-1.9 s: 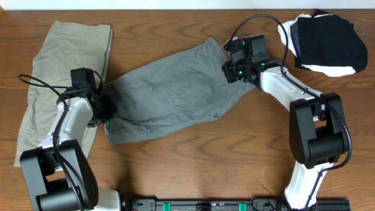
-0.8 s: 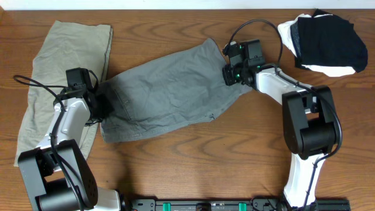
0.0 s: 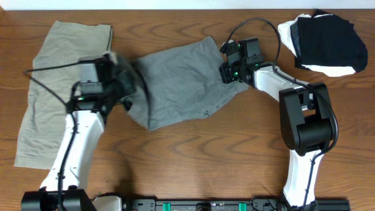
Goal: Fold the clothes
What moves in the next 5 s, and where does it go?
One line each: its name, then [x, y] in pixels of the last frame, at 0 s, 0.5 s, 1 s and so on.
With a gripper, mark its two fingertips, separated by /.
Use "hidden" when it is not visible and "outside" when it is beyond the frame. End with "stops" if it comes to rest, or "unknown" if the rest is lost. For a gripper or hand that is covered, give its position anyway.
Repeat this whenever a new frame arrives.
dark grey shorts: [179, 83] [190, 78] [192, 77] [194, 77] [195, 78] [195, 78] [194, 78] [193, 78] [184, 82] [202, 65] [228, 40]
robot's left gripper: [133, 76]/[134, 76] [169, 60]/[170, 60] [191, 57]/[192, 57] [197, 63]/[214, 64] [193, 64]/[217, 65] [157, 64]/[181, 58] [122, 74]/[147, 64] [122, 79]/[147, 71] stops
robot's right gripper: [220, 70]/[220, 70] [215, 72]/[215, 72] [215, 72]/[215, 72] [214, 73]/[214, 73] [221, 73]/[227, 72] [230, 60]/[250, 58] [209, 79]/[229, 72] [204, 73]/[223, 67] [203, 77]/[203, 77] [219, 55]/[219, 55] [240, 23]/[241, 23]

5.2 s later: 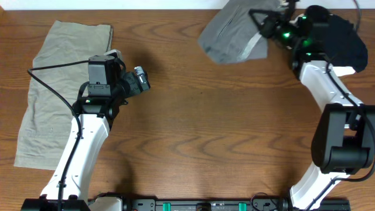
dark grey shorts: [239, 30] [293, 18] [326, 9] [329, 19] [332, 23] [332, 26] [332, 26] stops
robot's right gripper: [253, 11]/[253, 11] outside outside [345, 7]/[345, 7] [352, 10]/[353, 24] [336, 33]/[336, 54] [348, 21]/[374, 34] [344, 1]/outside [330, 28]/[358, 32] [331, 27]/[359, 30] [322, 3]/[354, 2]

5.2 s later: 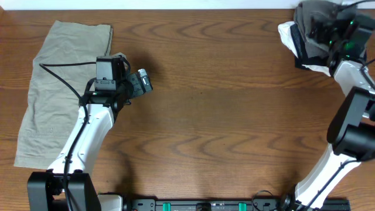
robot's right gripper: [313, 20]/[342, 20] [309, 27]/[337, 28] outside [299, 35]/[327, 40] [287, 44]/[318, 43] [273, 87]/[307, 78] [265, 115]/[295, 108] [267, 120]/[297, 116] [269, 119]/[301, 114] stops

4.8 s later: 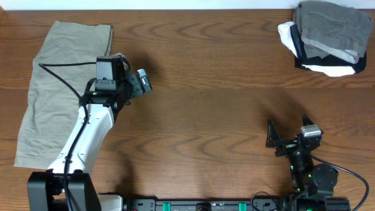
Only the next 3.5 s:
robot's left gripper: [123, 86]/[148, 78] [123, 88]/[147, 80] [113, 106]/[140, 102] [107, 119]/[134, 114] [104, 122]/[131, 118] stops

